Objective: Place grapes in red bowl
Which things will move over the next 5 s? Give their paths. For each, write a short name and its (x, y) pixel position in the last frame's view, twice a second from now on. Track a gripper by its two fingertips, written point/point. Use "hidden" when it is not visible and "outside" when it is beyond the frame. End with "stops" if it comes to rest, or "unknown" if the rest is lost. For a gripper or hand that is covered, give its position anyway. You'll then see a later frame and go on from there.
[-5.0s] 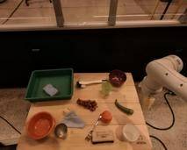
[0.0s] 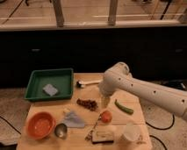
robot's right gripper: (102, 107)/(97, 88) (100, 108)/(95, 89) (98, 108)/(93, 90) (96, 109)/(91, 91) (95, 109)/(90, 92) (95, 110)/(90, 92) (94, 110)/(89, 93) (94, 111)/(89, 94) (93, 111)/(88, 95) stops

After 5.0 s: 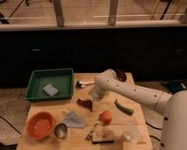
robot's right gripper: (93, 111)/(88, 95) (93, 111)/(88, 96) (93, 111)/(88, 96) (93, 111)/(88, 96) (92, 110)/(88, 97) (91, 109)/(88, 99) (90, 104)/(89, 101) (90, 101)/(90, 100) (89, 102)/(88, 99) (88, 103)/(85, 98) (92, 108)/(85, 93)

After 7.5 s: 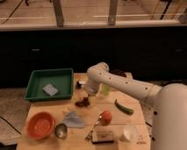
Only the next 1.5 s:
robot's right gripper: (90, 107)/(81, 92) (90, 109)/(82, 95) (87, 106)/(84, 101) (87, 103)/(86, 102)

